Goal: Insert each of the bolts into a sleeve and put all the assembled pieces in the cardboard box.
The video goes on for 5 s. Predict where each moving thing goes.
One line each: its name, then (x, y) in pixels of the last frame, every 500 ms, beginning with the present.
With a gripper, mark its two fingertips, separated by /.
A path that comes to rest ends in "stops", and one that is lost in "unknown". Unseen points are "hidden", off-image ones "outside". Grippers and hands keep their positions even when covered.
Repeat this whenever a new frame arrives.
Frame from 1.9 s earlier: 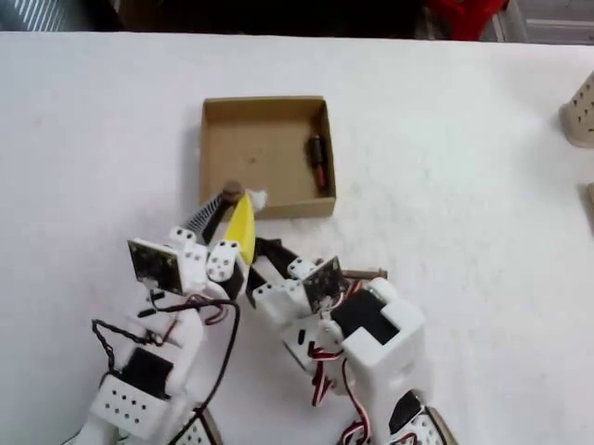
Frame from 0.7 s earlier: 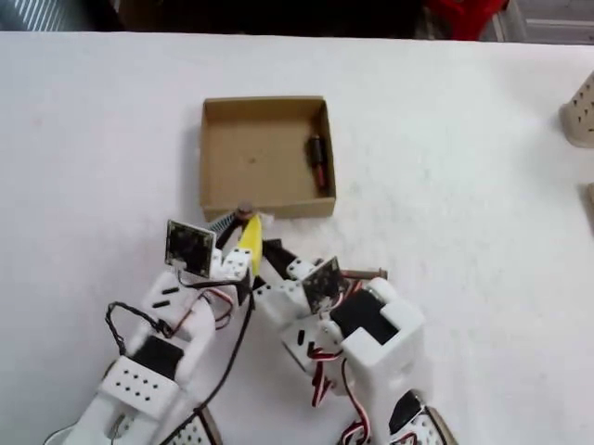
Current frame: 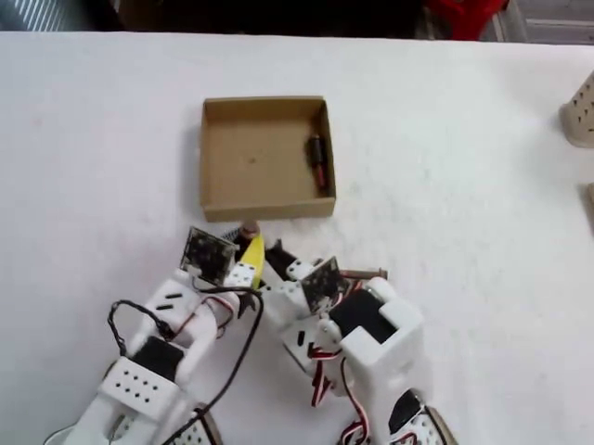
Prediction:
rusty bolt: (250, 234) (252, 248) (251, 248) (252, 247) (258, 245) (269, 241) (280, 238) (304, 247) (321, 250) (325, 224) (321, 197)
black sleeve: (251, 248) (251, 248) (251, 248) (251, 248) (257, 246) (268, 243) (280, 239) (304, 248) (321, 250) (326, 229) hidden
left gripper: (240, 232)/(260, 235) (234, 240)/(279, 243) (204, 216)/(261, 215) (190, 207)/(217, 206) (183, 221)/(190, 221) (184, 239)/(191, 240) (185, 258)/(193, 259) (186, 265)/(193, 267) stops
right gripper: (240, 253)/(260, 244) (240, 254)/(261, 245) (240, 253)/(260, 244) (240, 253)/(260, 244) (246, 251)/(267, 243) (258, 249)/(278, 241) (270, 247)/(290, 240) (294, 255)/(314, 249) (311, 260)/(332, 254) (316, 233)/(336, 227) (311, 199)/(331, 193)

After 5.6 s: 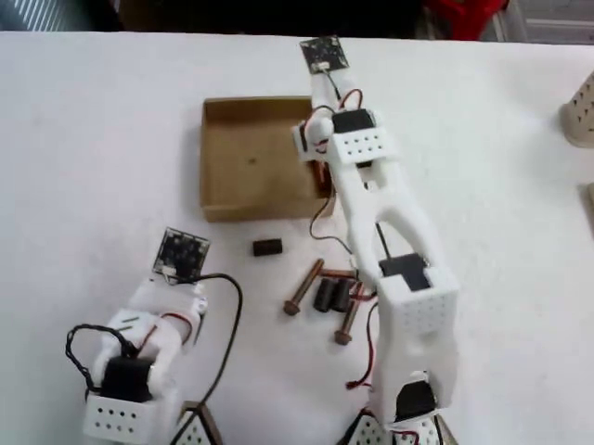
rusty bolt: (316, 163) (307, 167) (299, 169) stops
left gripper: (186, 265)/(193, 267) (186, 265)/(193, 267) (186, 265)/(193, 267) (183, 264)/(191, 266) (183, 264)/(190, 266) (183, 265)/(191, 267) (184, 267)/(191, 269) (184, 265)/(191, 267) (151, 262)/(158, 262) (128, 262)/(135, 262) (119, 264)/(126, 264)
right gripper: (305, 159)/(325, 153) (294, 163)/(314, 157) (280, 166)/(306, 156) (283, 161)/(311, 150) (271, 210)/(295, 193) (263, 247)/(279, 223) (263, 258)/(272, 228) (266, 257)/(278, 227) (267, 256)/(279, 226) (267, 258)/(275, 229) (266, 261)/(270, 233)

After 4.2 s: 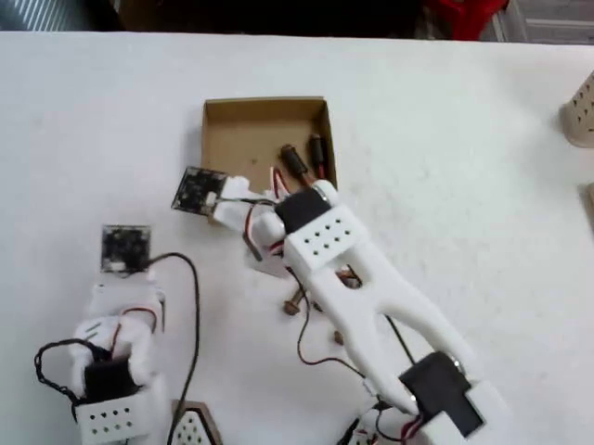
left gripper: (137, 261)/(145, 261) (122, 264)/(129, 264) (119, 264)/(126, 264) (119, 264)/(126, 264) (119, 264)/(126, 264) (119, 264)/(126, 264) (119, 264)/(126, 264) (119, 264)/(126, 264) (147, 260)/(162, 258) (150, 259)/(171, 256) (200, 252)/(227, 256)
right gripper: (267, 256)/(279, 226) (267, 260)/(272, 231) (266, 262)/(269, 233) (265, 259)/(267, 233) (265, 258)/(266, 235) (267, 256)/(265, 237) (270, 241)/(274, 222) (334, 225)/(351, 212) (377, 265)/(394, 255) (389, 268)/(407, 258) (388, 272)/(406, 261)

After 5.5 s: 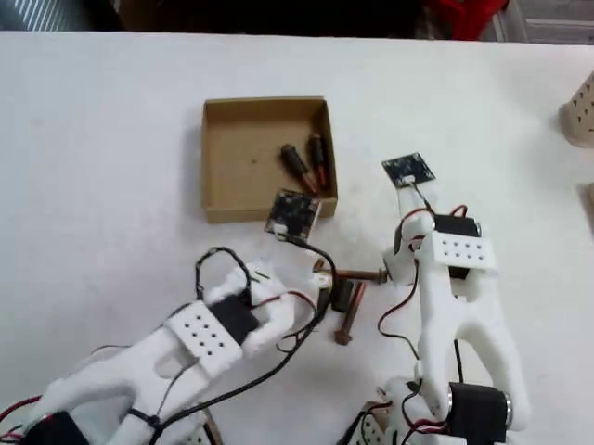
rusty bolt: (304, 286) hidden hidden hidden hidden (235, 257) (229, 247) (235, 239) (239, 236) hidden (235, 228)
left gripper: (285, 276)/(317, 285) (287, 285)/(316, 293) (260, 273)/(290, 275) (247, 272)/(277, 276) (234, 272)/(263, 277) (221, 264)/(249, 263) (194, 256)/(219, 247) (203, 254)/(243, 236) (215, 256)/(261, 236) (211, 249)/(265, 222) (196, 242)/(239, 216)

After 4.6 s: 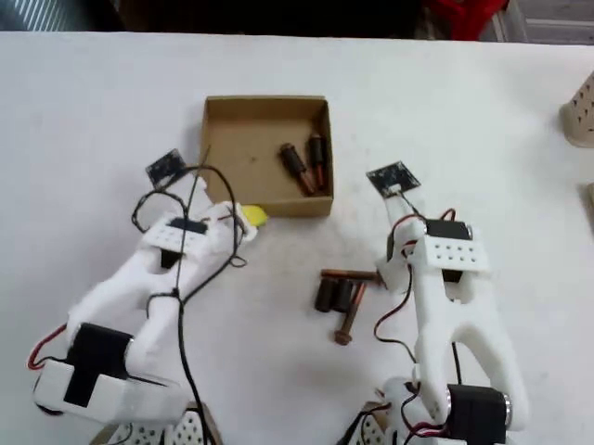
rusty bolt: hidden (235, 228) (235, 237) (235, 239) (229, 235) (221, 241) (218, 244) (213, 255) (210, 266) (197, 262) (196, 259)
left gripper: (209, 247)/(265, 217) (193, 241)/(232, 216) (200, 242)/(238, 229) (203, 252)/(250, 236) (204, 236)/(246, 222) (194, 244)/(233, 223) (194, 242)/(225, 225) (199, 242)/(217, 236) (199, 244)/(217, 241) (186, 242)/(204, 239) (185, 240)/(202, 236)
right gripper: (389, 276)/(407, 266) (389, 276)/(407, 266) (384, 277)/(402, 267) (384, 277)/(402, 267) (383, 278)/(401, 268) (383, 278)/(401, 268) (383, 278)/(401, 268) (384, 278)/(401, 268) (377, 275)/(395, 266) (345, 263)/(365, 258) (326, 247)/(347, 240)

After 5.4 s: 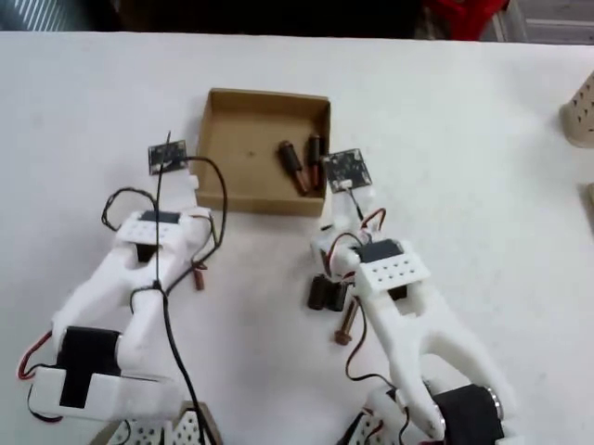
black sleeve: hidden hidden hidden (349, 232) (348, 232) (347, 233) (347, 233) (345, 234) (344, 210) hidden (356, 177)
assembled bolt and sleeve: (315, 161) (315, 161) (315, 161) (315, 161) (315, 161) (315, 161) (315, 161) (315, 161) (314, 161) (314, 157) (311, 149)
right gripper: (325, 229)/(350, 224) (333, 231)/(359, 226) (336, 233)/(362, 228) (335, 225)/(361, 218) (334, 228)/(359, 218) (333, 231)/(357, 220) (334, 233)/(355, 222) (334, 233)/(353, 223) (334, 207)/(353, 202) (333, 204)/(353, 199) (344, 180)/(367, 176)

